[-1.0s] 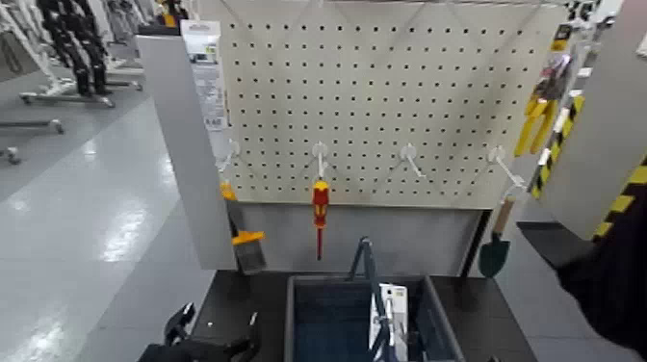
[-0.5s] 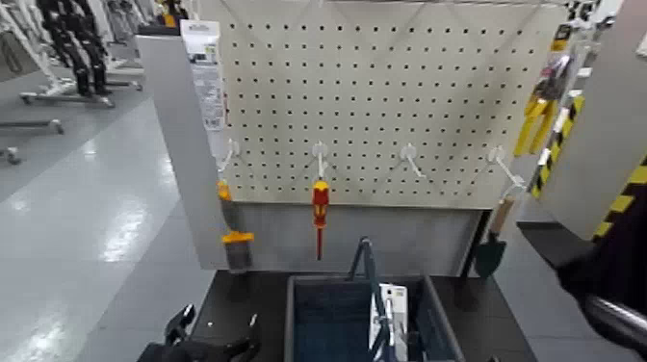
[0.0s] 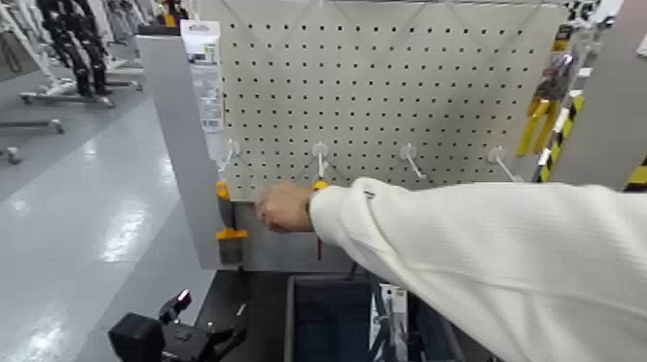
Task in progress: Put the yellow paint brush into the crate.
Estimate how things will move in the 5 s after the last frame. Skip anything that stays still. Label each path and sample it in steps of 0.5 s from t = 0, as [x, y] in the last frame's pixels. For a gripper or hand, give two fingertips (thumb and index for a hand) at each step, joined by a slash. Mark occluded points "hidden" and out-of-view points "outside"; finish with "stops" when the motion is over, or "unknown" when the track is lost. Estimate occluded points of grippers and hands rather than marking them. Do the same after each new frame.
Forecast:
yellow and gray paint brush: [229, 230] [234, 232] [235, 231] [237, 230] [238, 230] [239, 230] [235, 232] [243, 232] [240, 234] [242, 234] [248, 234]
human hand: [263, 219]/[257, 209] [233, 216]/[226, 205] outside outside outside outside outside outside outside outside outside
robot's left gripper: [190, 299]/[246, 312] [170, 272]/[221, 286] [172, 246]/[217, 265] [182, 230]/[220, 253] [192, 217]/[225, 241] [211, 205]/[240, 230] [228, 200]/[251, 221] [245, 206]/[252, 212] [247, 208]/[248, 209] [249, 209]/[251, 210] [249, 203]/[250, 204]

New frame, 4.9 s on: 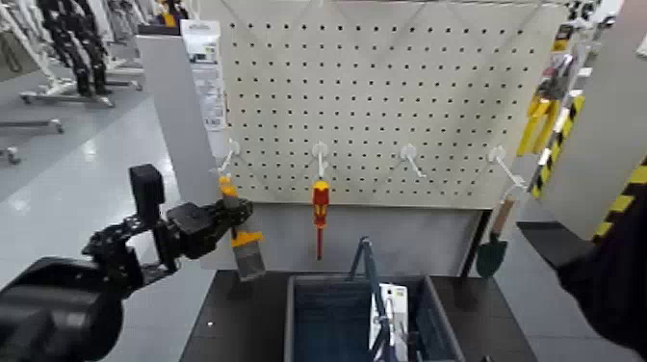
yellow and gray paint brush: [243, 234] [269, 235] [292, 247] [311, 273] [331, 299] [339, 315] [329, 318] [319, 321] [314, 322] stops
robot's left gripper: [248, 205]/[249, 206] [265, 202]/[267, 203] [293, 211]/[294, 212] [319, 243]/[321, 244] [337, 271]/[338, 272] [344, 285]/[345, 286] [331, 283]/[349, 287] [308, 269]/[339, 279] [285, 246]/[321, 261] [249, 238]/[294, 259] [210, 274]/[263, 289]

